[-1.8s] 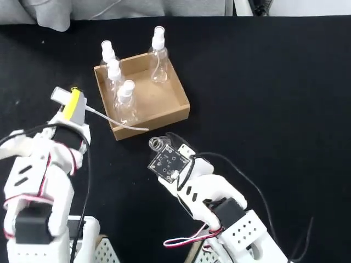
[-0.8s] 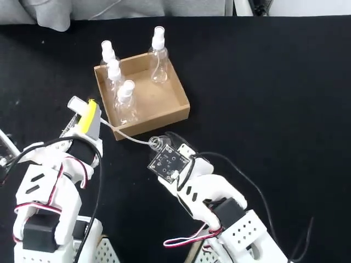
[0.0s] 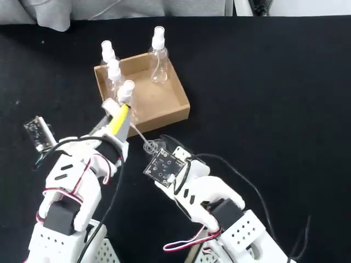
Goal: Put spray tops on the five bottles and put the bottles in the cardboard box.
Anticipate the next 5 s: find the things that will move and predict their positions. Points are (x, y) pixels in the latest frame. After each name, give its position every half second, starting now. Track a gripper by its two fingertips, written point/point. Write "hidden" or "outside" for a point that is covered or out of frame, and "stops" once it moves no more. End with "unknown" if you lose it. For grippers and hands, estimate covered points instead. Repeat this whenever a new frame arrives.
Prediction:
white spray top with tube: (120, 115) (131, 127) (141, 138) (145, 140) (145, 140) (145, 139) (146, 137) (147, 132) (146, 128) stops
clear plastic bottle: (160, 153) (160, 153) (160, 154) (160, 154) (159, 153) (159, 153) (159, 152) (158, 149) (156, 146) stops
left gripper: (128, 105)/(114, 111) (139, 117)/(126, 123) (150, 126)/(136, 132) (159, 128)/(140, 134) (159, 127)/(140, 133) (154, 124)/(133, 130) (137, 115)/(111, 123) (117, 106)/(91, 118) (116, 104)/(91, 115) (130, 113)/(106, 118) (144, 123)/(121, 121)
right gripper: (147, 153)/(161, 135) (147, 153)/(160, 135) (147, 153)/(160, 135) (147, 153)/(160, 135) (146, 152)/(160, 133) (145, 151)/(159, 133) (144, 150)/(159, 133) (142, 148)/(158, 130) (140, 146)/(157, 127) stops

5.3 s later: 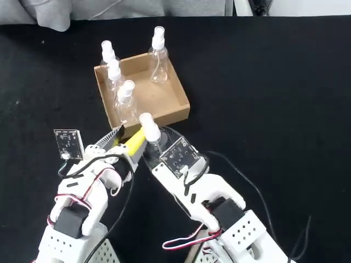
white spray top with tube: (151, 131) (156, 135) (159, 142) (162, 141) (163, 141) (163, 141) (165, 139) (168, 136) (169, 121) (165, 85) (163, 71)
clear plastic bottle: (159, 146) (161, 147) (161, 148) (163, 147) (164, 148) (165, 148) (166, 147) (169, 145) (169, 129) (165, 98) (161, 86)
left gripper: (146, 126)/(124, 125) (150, 125)/(127, 125) (147, 119)/(122, 122) (109, 108)/(81, 117) (83, 106)/(56, 120) (87, 121)/(63, 135) (91, 129)/(69, 142) (92, 128)/(69, 141) (85, 128)/(64, 143) stops
right gripper: (143, 146)/(160, 127) (145, 147)/(163, 126) (141, 147)/(160, 128) (145, 145)/(163, 127) (146, 145)/(163, 127) (146, 145)/(163, 128) (148, 144)/(166, 127) (151, 143)/(169, 125) (148, 125)/(169, 105) (148, 92)/(170, 75) (148, 78)/(169, 67)

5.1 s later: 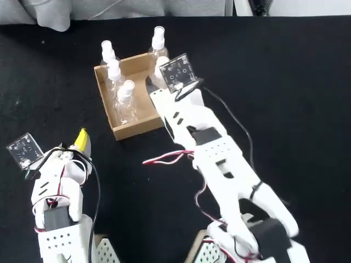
white spray top with tube: (162, 70) (164, 68) (163, 71) (164, 73) (166, 74) (168, 74) stops
clear plastic bottle: (161, 85) (162, 84) (162, 87) (163, 91) (165, 92) (167, 93) stops
right gripper: (148, 76)/(169, 67) (150, 74)/(171, 67) (149, 77)/(171, 70) (150, 83)/(172, 76) (151, 82)/(174, 76) (153, 82)/(175, 77) (153, 84)/(178, 78) (153, 86)/(181, 78) (155, 90)/(183, 80) (157, 93)/(184, 83) (158, 100)/(183, 88)

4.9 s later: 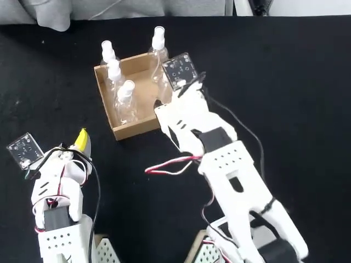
left gripper: (84, 128)/(63, 143) (84, 128)/(63, 143) (84, 128)/(63, 143) (84, 128)/(63, 143) (84, 128)/(63, 143) (84, 128)/(63, 143) (85, 130)/(64, 144) (91, 137)/(69, 148) (96, 144)/(75, 152) (98, 153)/(77, 157) (95, 164)/(76, 165)
right gripper: (157, 99)/(183, 87) (161, 103)/(182, 93) (168, 103)/(181, 97) (174, 109)/(183, 104) (180, 122)/(188, 116) (183, 131)/(191, 127) (183, 145)/(191, 142) (187, 155)/(194, 151) (190, 164)/(196, 160) (192, 170)/(198, 166) (192, 170)/(198, 166)

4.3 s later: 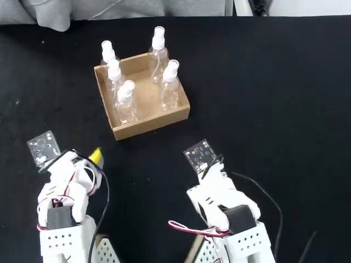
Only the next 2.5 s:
left gripper: (100, 148)/(78, 155) (96, 160)/(77, 162) (93, 171)/(76, 169) (91, 178)/(75, 173) stops

